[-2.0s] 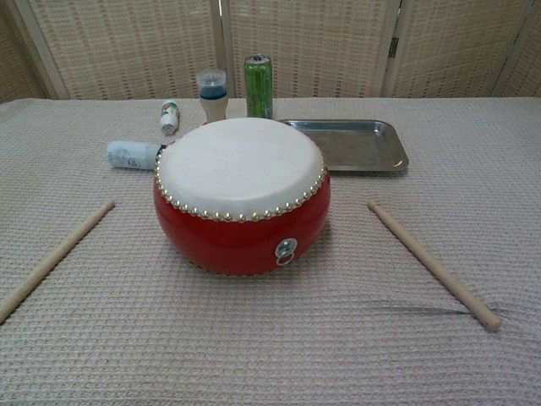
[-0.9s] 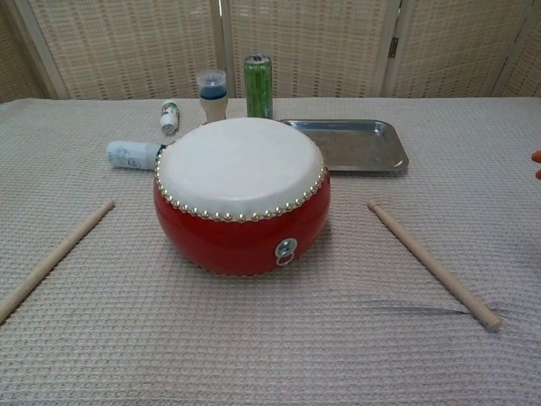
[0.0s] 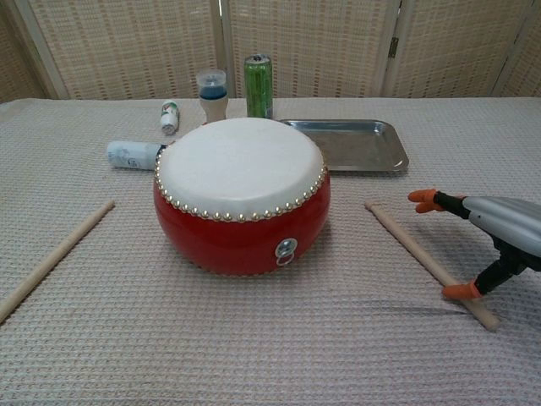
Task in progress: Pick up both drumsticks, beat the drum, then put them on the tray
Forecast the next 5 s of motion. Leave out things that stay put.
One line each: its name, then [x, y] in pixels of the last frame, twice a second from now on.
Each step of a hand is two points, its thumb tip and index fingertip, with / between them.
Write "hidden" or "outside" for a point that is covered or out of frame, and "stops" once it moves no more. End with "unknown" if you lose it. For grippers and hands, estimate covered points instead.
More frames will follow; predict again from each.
wooden drumstick: [431, 265] [446, 243] [446, 243] [445, 247] [440, 255] [439, 240] [430, 177] [456, 123] [478, 148] [492, 155] [497, 184]
right robot hand: [445, 292]/[410, 197] [478, 247]/[445, 179] [437, 235]/[418, 205] [413, 236]/[400, 212] [402, 246]/[392, 227] [402, 235]/[394, 214] [417, 174]/[414, 148] [459, 111]/[446, 102] [467, 137]/[461, 129] [448, 167]/[445, 158] [432, 193]/[448, 178]

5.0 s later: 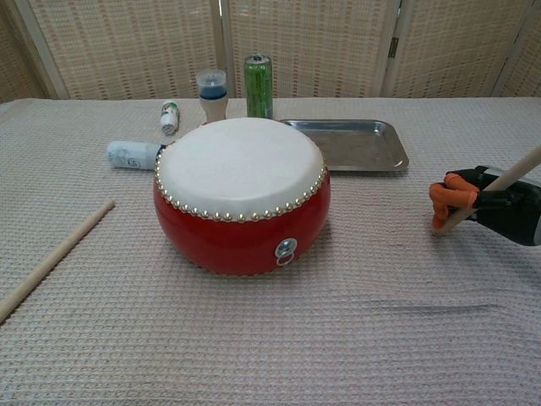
wooden drumstick: [497, 184] [489, 165] [441, 157] [438, 134] [467, 79] [486, 57] [500, 47] [508, 36] [512, 26] stops
wooden drumstick: [52, 261] [52, 261] [52, 261] [52, 261] [52, 261] [52, 261] [54, 260] [59, 260] [65, 255] [58, 251] [45, 257]
left robot hand: outside outside outside outside outside [24, 267]/[42, 232] [41, 279]/[57, 241] [47, 281]/[56, 251] [47, 272]/[45, 252] [35, 263]/[40, 241] [13, 262]/[34, 232]
right robot hand: [432, 193]/[448, 178] [413, 198]/[432, 184] [410, 184]/[423, 177] [426, 161]/[436, 152] [461, 112]/[471, 102] [480, 93]/[491, 83] [494, 88]/[506, 77] [503, 80]/[515, 70] [511, 76]/[523, 65] stops

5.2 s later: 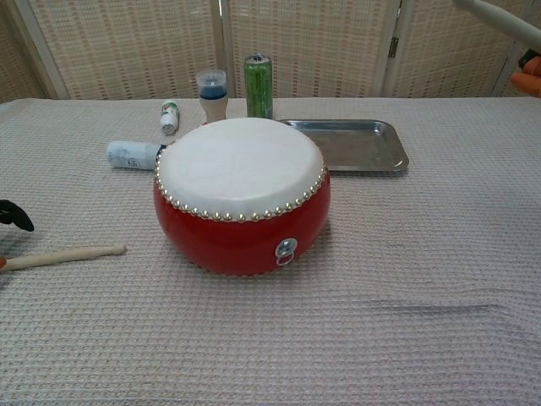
wooden drumstick: [512, 25] [525, 13] [528, 11] [531, 8] [534, 5] [531, 7] [530, 9] [533, 6] [536, 2] hidden hidden
wooden drumstick: [41, 260] [41, 260] [40, 261] [36, 264] [33, 233] [16, 204] [3, 229] [2, 258] [3, 268] [2, 274] [2, 280]
left robot hand: [4, 262]/[31, 228] [49, 269]/[67, 245] [57, 267]/[64, 251] [53, 271]/[58, 255] [44, 238]/[43, 223] [16, 173]/[16, 163] [0, 160]/[5, 146] [0, 177]/[3, 158] [0, 196]/[1, 177] [0, 216]/[6, 200] [4, 232]/[13, 219]
right robot hand: [513, 79]/[525, 69] [526, 73]/[538, 64] [531, 74]/[539, 64] [536, 74]/[539, 64] [538, 72]/[539, 62] [533, 72]/[539, 63] [530, 73]/[539, 64] [532, 72]/[539, 62] [535, 68]/[539, 60] [537, 66]/[539, 58] [539, 63]/[539, 55]

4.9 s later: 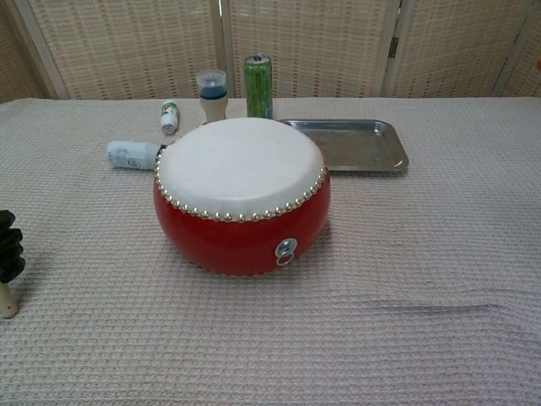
wooden drumstick: hidden hidden hidden hidden [500, 56] [453, 76] [375, 109] [349, 104] [339, 81] [336, 103] [334, 89]
wooden drumstick: [2, 279] [2, 283] [1, 283] hidden [1, 73] [30, 83] [78, 101] [118, 130] [128, 143] [128, 122] [131, 133]
left robot hand: [0, 230]/[12, 217] [22, 240]/[17, 228] [26, 253]/[20, 243] [19, 245]/[13, 234] outside outside [90, 138]/[56, 135] [114, 159]/[87, 156] [122, 169]/[99, 166] [125, 148]/[101, 146] [128, 149]/[107, 147]
right robot hand: [538, 64]/[539, 56] [539, 58]/[539, 51] [538, 57]/[539, 49] [536, 59]/[539, 50] [510, 80]/[518, 70] [451, 105]/[461, 96] [382, 125]/[391, 119] [360, 117]/[366, 110] [347, 99]/[355, 92] [346, 117]/[354, 110] [343, 106]/[351, 98]

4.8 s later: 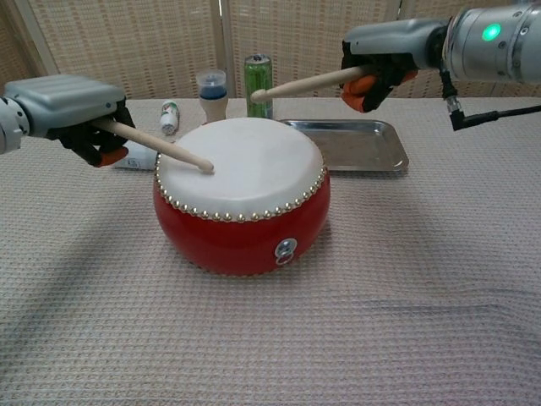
wooden drumstick: [336, 78] [330, 107] [337, 124] [338, 97] [346, 110] [341, 74] [351, 106] [346, 94] [337, 93] [331, 64] [344, 119]
wooden drumstick: [132, 134] [130, 132] [127, 113] [130, 119] [125, 100] [130, 109] [125, 113] [130, 115] [131, 117] [135, 144] [120, 113]
left robot hand: [126, 151]/[105, 149] [132, 145]/[110, 144] [128, 130]/[106, 127] [129, 135]/[108, 132] [129, 123]/[107, 118] [137, 135]/[115, 130] [132, 136]/[110, 131] [137, 140]/[115, 135] [135, 139]/[114, 135] [138, 164]/[118, 161] [123, 138]/[102, 132]
right robot hand: [343, 96]/[353, 88] [341, 121]/[349, 113] [349, 137]/[356, 130] [347, 113]/[355, 106] [354, 124]/[362, 117] [347, 94]/[356, 86] [358, 124]/[366, 117] [352, 115]/[360, 107] [344, 112]/[353, 104] [336, 89]/[346, 81] [350, 134]/[358, 127]

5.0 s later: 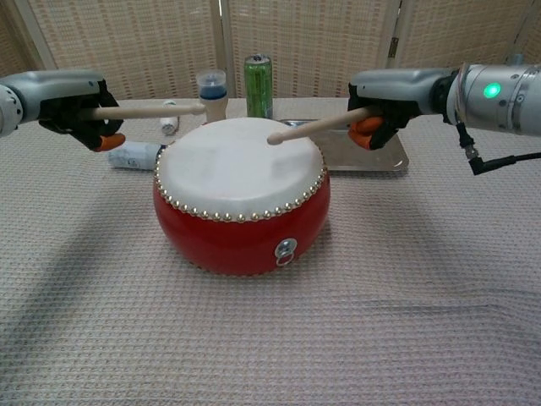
wooden drumstick: [344, 119] [339, 96] [351, 120] [354, 96] [355, 84] [361, 125] [375, 97] [355, 117] [353, 135] [347, 129] [347, 127]
wooden drumstick: [120, 113] [132, 123] [124, 88] [132, 100] [132, 110] [100, 64] [84, 70] [61, 67] [59, 69] [70, 71] [95, 75]
left robot hand: [123, 138]/[102, 132] [129, 137]/[110, 135] [125, 108]/[104, 105] [131, 121]/[111, 118] [130, 129]/[111, 127] [107, 87]/[85, 85] [94, 94]/[70, 91] [75, 91]/[49, 88] [74, 95]/[49, 91] [84, 95]/[59, 91] [104, 98]/[79, 95]
right robot hand: [350, 134]/[358, 127] [344, 114]/[353, 107] [357, 134]/[366, 128] [360, 113]/[369, 106] [360, 105]/[368, 98] [368, 139]/[375, 132] [382, 114]/[388, 106] [368, 130]/[371, 119] [360, 142]/[355, 122] [351, 132]/[335, 103] [339, 101]/[318, 70]

